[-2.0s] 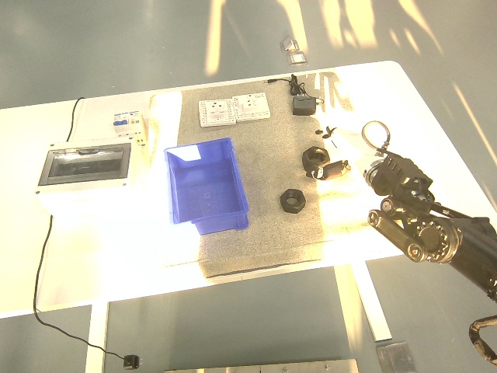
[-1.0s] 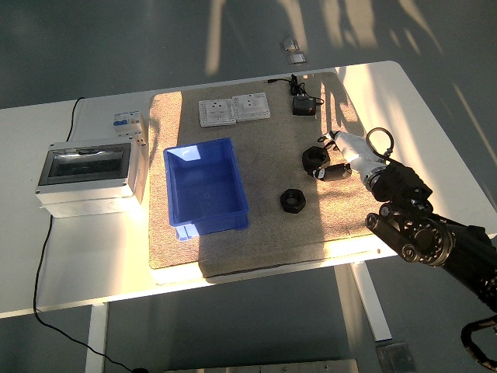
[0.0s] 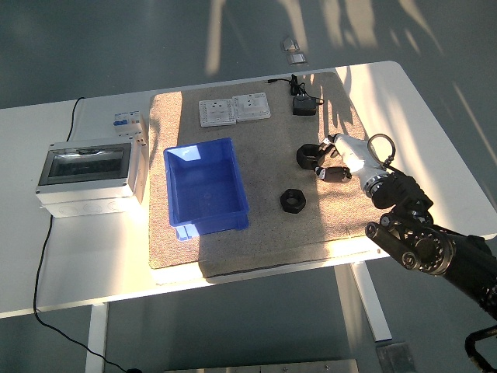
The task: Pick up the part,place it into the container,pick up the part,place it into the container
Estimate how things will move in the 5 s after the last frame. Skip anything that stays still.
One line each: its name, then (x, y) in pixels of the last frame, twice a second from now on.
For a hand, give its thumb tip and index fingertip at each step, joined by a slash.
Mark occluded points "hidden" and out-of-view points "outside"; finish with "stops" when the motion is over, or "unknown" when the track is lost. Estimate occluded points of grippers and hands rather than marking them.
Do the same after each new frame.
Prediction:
black hex nut: (310, 157) (313, 142) (322, 139) (343, 148) (336, 144) (275, 131) (239, 160) (220, 182) (220, 191) (190, 187) (193, 188)
white and black robot hand: (314, 163)/(317, 153) (316, 150)/(319, 141) (326, 147)/(330, 135) (347, 157)/(351, 144) (340, 154)/(344, 141) (282, 143)/(284, 127) (248, 171)/(245, 153) (228, 189)/(222, 167) (241, 189)/(225, 166) (284, 168)/(274, 147) (297, 198)/(294, 168)

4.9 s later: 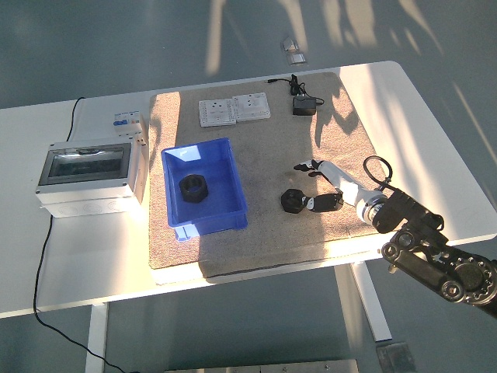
white and black robot hand: (297, 197)/(294, 168) (295, 201)/(294, 170) (293, 205)/(292, 173) (291, 206)/(289, 173) (291, 207)/(292, 176) (300, 191)/(308, 144) (301, 193)/(313, 144) (299, 201)/(310, 158) (289, 213)/(299, 171) (282, 212)/(288, 172) (282, 210)/(283, 187)

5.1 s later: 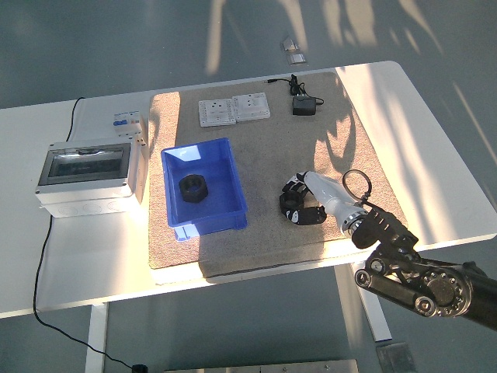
black hex nut: (292, 202) (273, 145) (227, 183) (217, 208) (217, 213) stops
white and black robot hand: (282, 210)/(283, 191) (265, 156)/(265, 133) (223, 195)/(216, 169) (226, 200)/(207, 159) (273, 167)/(268, 129) (383, 161)/(389, 145) (419, 170)/(424, 166) (411, 159)/(421, 160) (413, 110)/(435, 90) (376, 116)/(401, 71) (351, 143)/(368, 89)

